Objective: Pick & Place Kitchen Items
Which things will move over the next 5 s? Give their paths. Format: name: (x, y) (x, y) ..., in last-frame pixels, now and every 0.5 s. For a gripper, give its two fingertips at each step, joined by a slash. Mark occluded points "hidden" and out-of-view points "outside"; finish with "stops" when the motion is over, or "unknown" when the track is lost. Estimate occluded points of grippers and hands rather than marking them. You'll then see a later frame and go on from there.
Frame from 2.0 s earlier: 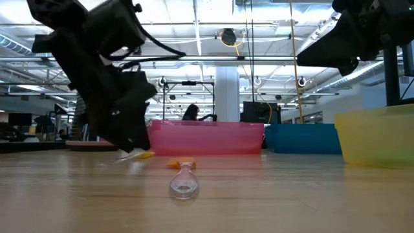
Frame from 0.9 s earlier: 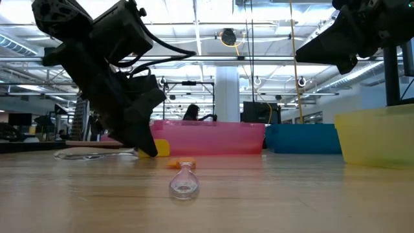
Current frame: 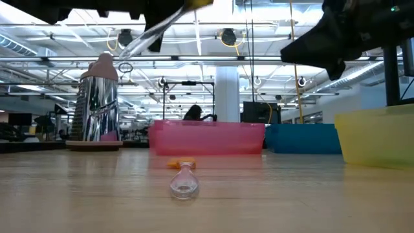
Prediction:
yellow spatula with clear handle: (168, 24) (173, 14) (171, 14) (172, 16) (175, 28) (179, 41) (181, 46) (184, 38) (190, 38) (195, 42) (210, 44)
robot's left gripper: outside outside outside outside outside outside outside outside outside (209, 2)/(209, 0) (208, 10)/(209, 3)
robot's right gripper: (283, 56)/(284, 60) (238, 29)/(237, 34) (189, 10)/(190, 25) (180, 5)/(181, 19) (178, 18)/(178, 18) (178, 46)/(178, 46) (178, 48)/(178, 48) (180, 36)/(180, 37) (189, 29)/(189, 30) (190, 34)/(190, 35) (198, 39)/(198, 40)

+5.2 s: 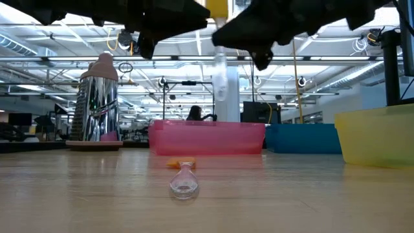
yellow spatula with clear handle: (219, 43) (316, 38) (383, 38) (405, 77) (404, 120) hidden hidden hidden hidden hidden hidden
robot's left gripper: (207, 20)/(208, 12) (207, 22)/(208, 14) (207, 21)/(209, 13) (207, 21)/(209, 13) (207, 21)/(208, 13) (207, 21)/(209, 13) (207, 23)/(208, 15) (202, 41)/(203, 33) (189, 83)/(191, 68) (178, 139)/(187, 126) (176, 161)/(186, 153)
robot's right gripper: (213, 42)/(213, 43) (295, 39)/(294, 40) outside outside outside outside (399, 39)/(389, 48) (349, 4)/(338, 15) (294, 32)/(287, 46) (285, 39)/(277, 54) (286, 34)/(277, 50)

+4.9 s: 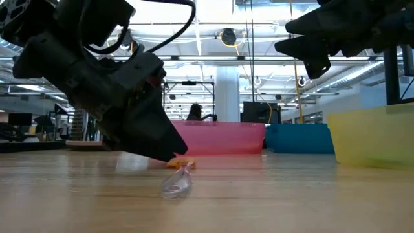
orange brush with clear handle: (180, 177) (181, 178) (180, 180) (184, 180) (242, 153) (245, 130) (248, 107) (251, 88) (249, 90) (246, 89) (244, 88)
robot's left gripper: (175, 161)/(185, 154) (175, 166)/(183, 160) (176, 167)/(177, 166) (194, 144)/(194, 144) (217, 115)/(217, 115) (229, 82)/(229, 82) (224, 34)/(224, 34) (222, 37)/(222, 37) (221, 44)/(221, 44) (221, 45)/(222, 40) (221, 46)/(224, 35)
robot's right gripper: (286, 34)/(277, 50) (286, 34)/(277, 50) (286, 34)/(277, 50) (286, 34)/(277, 50) (275, 67)/(271, 81) (255, 105)/(252, 120) (251, 96)/(245, 113) (243, 100)/(243, 101) (241, 100)/(241, 101) stops

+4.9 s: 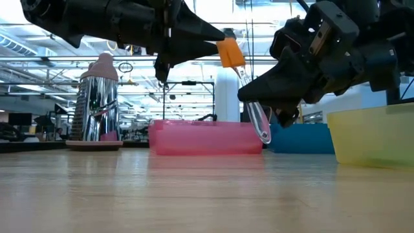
orange brush with clear handle: (245, 89) (239, 86) (233, 83) (230, 82) (231, 83) (228, 78) (227, 71) (227, 60) (227, 62) stops
robot's left gripper: (220, 47)/(223, 36) (228, 34)/(230, 27) (228, 34)/(229, 32) (228, 34)/(230, 29) (229, 32)/(229, 32) (229, 29)/(229, 29) (228, 35)/(228, 34) (229, 30)/(229, 29) (229, 31)/(229, 30) (228, 33)/(228, 33) (228, 30)/(229, 27)
robot's right gripper: (240, 102)/(240, 103) (224, 87)/(224, 88) (223, 90)/(223, 91) (223, 91)/(223, 91) (224, 95)/(224, 95) (218, 80)/(218, 80) (217, 78)/(217, 78) (218, 59)/(218, 60) (218, 61)/(217, 62) (216, 47)/(216, 49) (216, 49)/(216, 50)

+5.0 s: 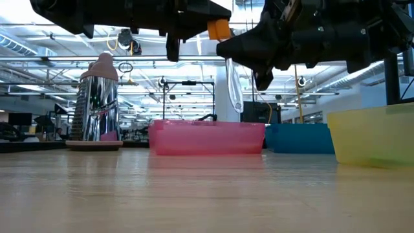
orange brush with clear handle: (228, 64) (226, 55) (227, 57) (245, 52) (296, 55) (370, 65) (385, 101) (385, 133) (385, 141) hidden hidden
robot's left gripper: (228, 30)/(229, 27) (225, 46)/(228, 37) (226, 41)/(230, 28) (227, 38)/(230, 25) (226, 43)/(229, 30) stops
robot's right gripper: (216, 49)/(216, 50) (215, 46)/(215, 47) (216, 51)/(216, 53) (224, 50)/(224, 52) (276, 44)/(275, 46) (364, 57)/(363, 58) outside outside outside outside (323, 63)/(320, 69)

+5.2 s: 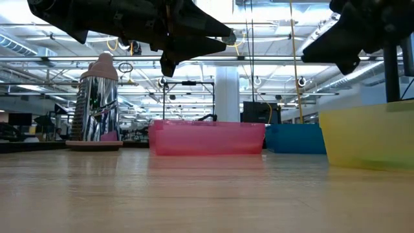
robot's left gripper: (226, 44)/(229, 31) (227, 39)/(227, 37) (209, 7)/(209, 6) outside outside (113, 14)/(112, 12) (93, 23)/(92, 20) (84, 49)/(83, 47) (86, 44)/(84, 42) (87, 47)/(85, 46) (77, 41)/(75, 39)
robot's right gripper: (306, 53)/(305, 58) (306, 56)/(306, 56) (317, 45)/(317, 45) (318, 47)/(318, 48) (320, 27)/(320, 27) (336, 33)/(336, 33) (335, 49)/(335, 49) (337, 56)/(337, 56) (345, 63)/(345, 63) (348, 62)/(348, 62) (359, 50)/(359, 50)

